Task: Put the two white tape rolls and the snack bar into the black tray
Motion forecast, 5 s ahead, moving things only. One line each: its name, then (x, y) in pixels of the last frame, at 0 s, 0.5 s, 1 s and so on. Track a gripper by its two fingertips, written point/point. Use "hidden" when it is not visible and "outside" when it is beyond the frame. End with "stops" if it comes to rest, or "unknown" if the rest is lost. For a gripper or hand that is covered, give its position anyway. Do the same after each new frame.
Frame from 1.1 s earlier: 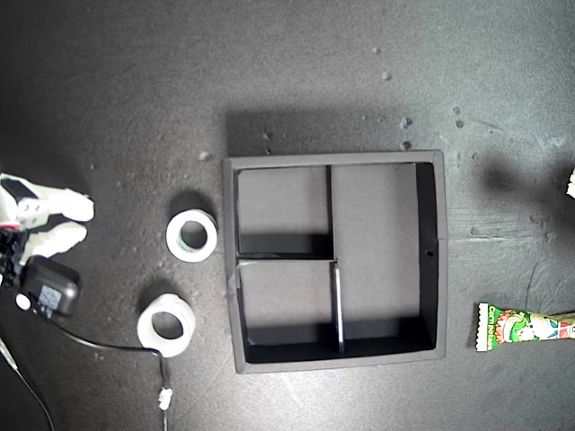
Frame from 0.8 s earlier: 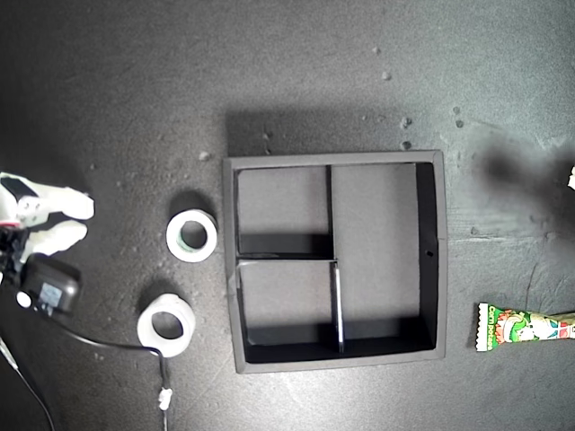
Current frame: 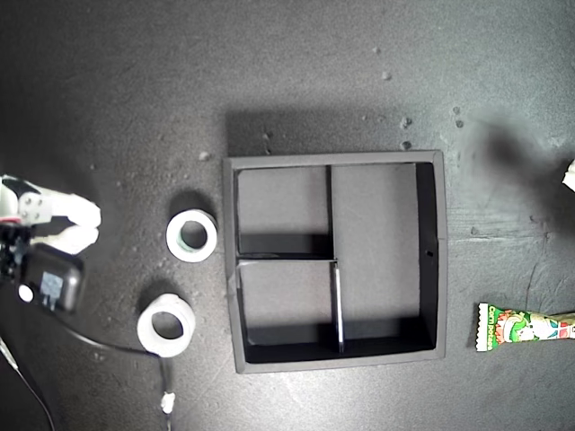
white tape roll with green core: (191, 235) (191, 235) (191, 235) (189, 233) (179, 220) (191, 223) (263, 298) (283, 318) (291, 322) (298, 327) (298, 327)
green snack bar: (559, 327) (559, 327) (559, 327) (559, 327) (559, 327) (559, 326) (563, 316) (572, 282) (572, 229) (573, 176) (497, 196)
robot's left gripper: (88, 227)/(88, 227) (131, 239)/(143, 202) (140, 276)/(164, 246) (158, 276)/(181, 252) (164, 237)/(173, 225) (173, 221)/(175, 219) (247, 313)/(250, 311) (267, 334)/(269, 332) (268, 339)/(286, 324) (153, 334)/(174, 304) (135, 368)/(150, 343)
robot's right gripper: (564, 184)/(564, 184) (543, 151)/(543, 149) outside (557, 230)/(567, 198) (512, 334)/(504, 296) (564, 361)/(565, 315) (552, 323)/(552, 296) (561, 287)/(561, 284) (566, 249)/(568, 246) outside (482, 223)/(479, 222)

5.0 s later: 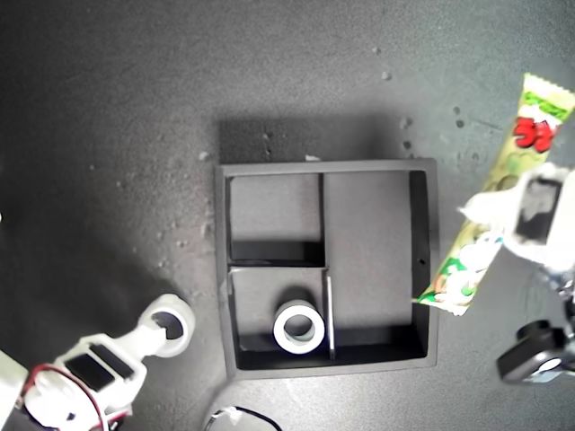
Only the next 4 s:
white tape roll: (166, 325) (164, 323) (114, 299) (221, 242) (286, 207) stops
green snack bar: (497, 196) (422, 221) (394, 250) stops
black divided tray: (328, 268) (329, 268) (339, 262) stops
robot's left gripper: (135, 368)/(150, 343) (144, 348)/(156, 327) (109, 321)/(110, 319) (244, 264)/(246, 261) (263, 232)/(265, 228) (245, 229)/(251, 219) (80, 231)/(80, 231) (77, 228)/(77, 226) (70, 225)/(70, 224)
robot's right gripper: (482, 223)/(479, 222) (411, 247)/(408, 246) (410, 262)/(368, 245) (538, 210)/(537, 201) outside (536, 230)/(536, 229) (558, 200)/(558, 200) (573, 207)/(573, 206) outside

